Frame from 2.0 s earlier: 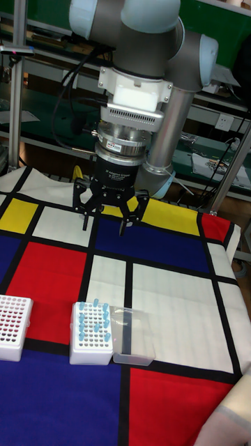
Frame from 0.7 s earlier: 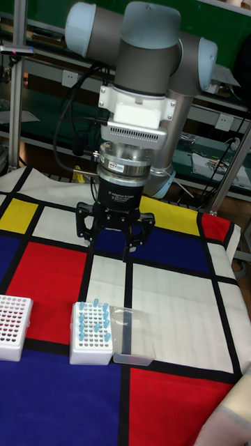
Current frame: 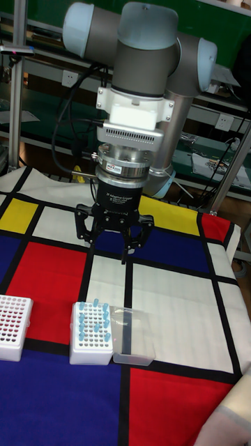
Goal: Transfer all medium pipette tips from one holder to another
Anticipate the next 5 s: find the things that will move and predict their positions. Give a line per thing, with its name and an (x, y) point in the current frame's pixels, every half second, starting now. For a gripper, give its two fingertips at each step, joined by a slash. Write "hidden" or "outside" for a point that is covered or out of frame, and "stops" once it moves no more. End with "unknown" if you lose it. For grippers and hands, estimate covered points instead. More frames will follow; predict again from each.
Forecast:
black two-finger gripper: (90, 259)/(123, 264) (90, 258)/(123, 263) (91, 257)/(122, 262) (92, 255)/(122, 260) (95, 251)/(124, 256) (93, 254)/(122, 259) (91, 256)/(119, 261) (88, 265)/(116, 270) (84, 278)/(112, 282) (80, 292)/(108, 295) (80, 295)/(108, 298)

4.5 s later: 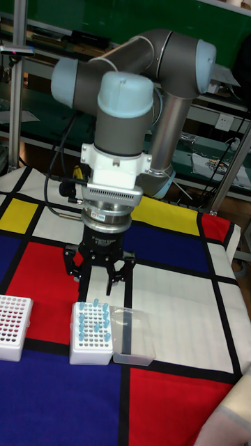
black two-finger gripper: (80, 292)/(108, 295) (80, 295)/(108, 298) (80, 298)/(107, 301) (80, 302)/(107, 304) (78, 300)/(104, 303) (75, 299)/(100, 302) (73, 299)/(97, 301) (72, 299)/(96, 301) (72, 301)/(95, 302) (73, 302)/(95, 302) (70, 302)/(91, 303)

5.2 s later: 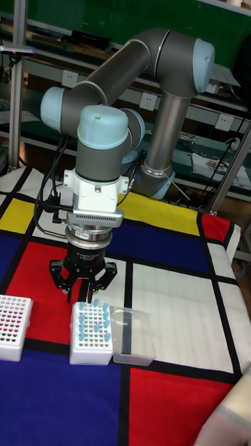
light blue pipette tip: (81, 310) (81, 310) (81, 310) (81, 310) (81, 310) (81, 310) (81, 310) (81, 309) (81, 307) (81, 304) (82, 299)
black two-finger gripper: (69, 302)/(89, 303) (70, 304)/(89, 305) (72, 305)/(89, 306) (73, 305)/(89, 306) (74, 306)/(88, 306) (76, 306)/(87, 306) (77, 306)/(86, 307) (78, 305)/(85, 306) (78, 303)/(85, 304) (78, 300)/(85, 301) (79, 293)/(86, 295)

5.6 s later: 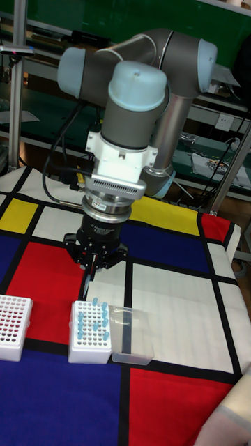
light blue pipette tip: (87, 285) (82, 283) (76, 281) (68, 280) (61, 280) (57, 279) hidden hidden hidden hidden hidden
black two-finger gripper: (85, 279)/(91, 280) (80, 277)/(87, 278) (74, 275)/(81, 277) (67, 274)/(74, 276) (60, 273)/(67, 275) (56, 272)/(63, 274) outside outside outside outside (0, 276)/(4, 277)

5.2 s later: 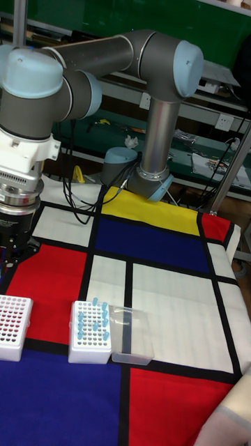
light blue pipette tip: hidden hidden hidden (0, 284) (0, 285) (0, 286) (2, 287) (2, 287) (2, 288) (1, 293) (1, 297)
black two-finger gripper: (0, 276)/(4, 277) (0, 277)/(4, 279) (0, 279)/(5, 280) (0, 280)/(5, 282) (0, 281)/(5, 283) (0, 282)/(5, 284) (0, 282)/(6, 284) (0, 282)/(7, 283) (0, 282)/(6, 283) (0, 283)/(6, 284) (0, 284)/(7, 286)

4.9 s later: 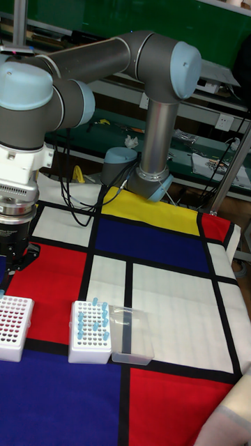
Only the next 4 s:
black two-finger gripper: (0, 284)/(5, 285) (2, 287)/(13, 289) (4, 290)/(20, 293) (17, 291)/(31, 293) (34, 291)/(44, 294) (42, 291)/(50, 295) (45, 292)/(53, 296) (44, 291)/(50, 294) (41, 290)/(46, 293)

